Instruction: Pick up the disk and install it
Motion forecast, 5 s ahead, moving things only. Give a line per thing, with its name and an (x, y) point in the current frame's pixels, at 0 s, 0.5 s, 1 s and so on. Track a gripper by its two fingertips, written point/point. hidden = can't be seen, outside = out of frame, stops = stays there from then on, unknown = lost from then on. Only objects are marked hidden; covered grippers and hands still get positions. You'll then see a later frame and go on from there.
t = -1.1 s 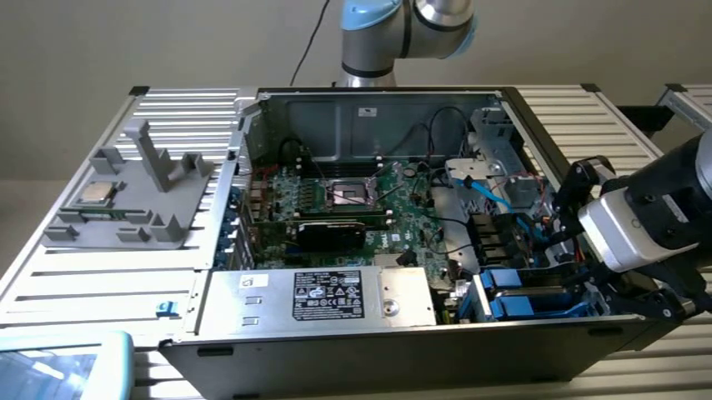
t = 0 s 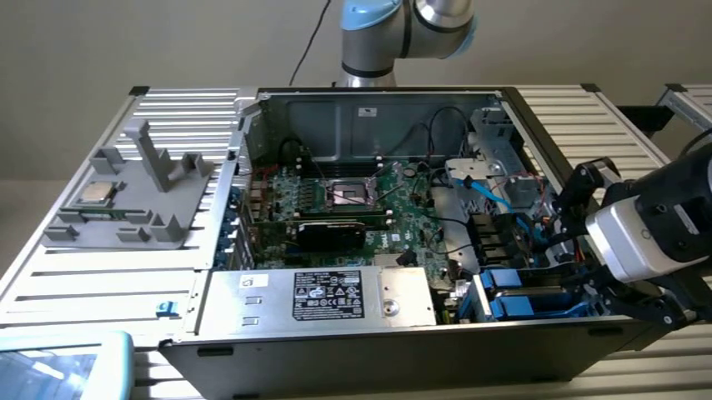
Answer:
gripper: (554, 242)/(572, 277) (554, 243)/(571, 276) (555, 247)/(569, 273) (561, 258)/(564, 264) (561, 259)/(564, 264) (563, 260)/(565, 265) (564, 255)/(567, 260) (566, 252)/(570, 257) (568, 253)/(571, 258) (565, 251)/(569, 256) (563, 248)/(567, 253)

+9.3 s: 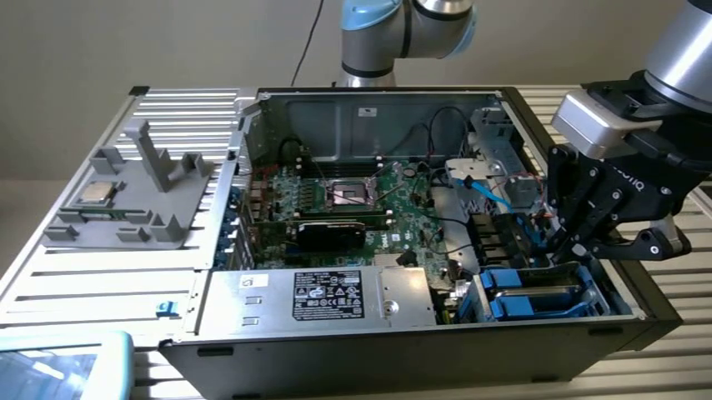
black cable connector: (544, 261) (543, 261) (541, 261) (540, 263) (539, 265) (538, 266) (536, 268) (535, 269) stops
gripper: (558, 250)/(562, 255) (558, 249)/(561, 254) (556, 248)/(560, 253) (555, 248)/(559, 253) (554, 248)/(558, 253) (552, 250)/(555, 255) (549, 252)/(551, 257) (550, 258)/(553, 262) stops

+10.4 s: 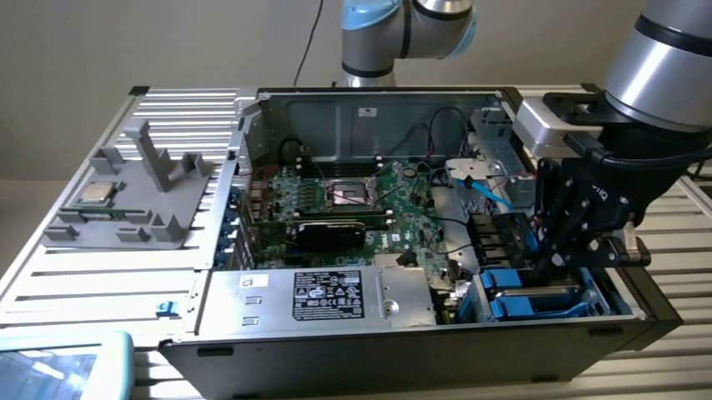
gripper: (544, 262)/(547, 267) (544, 263)/(546, 268) (543, 263)/(546, 268) (545, 264)/(548, 268) (545, 264)/(548, 269) (544, 265)/(547, 270) (544, 266)/(547, 270) (544, 266)/(547, 270) (544, 263)/(550, 273) (543, 260)/(553, 277) (557, 250)/(569, 267)

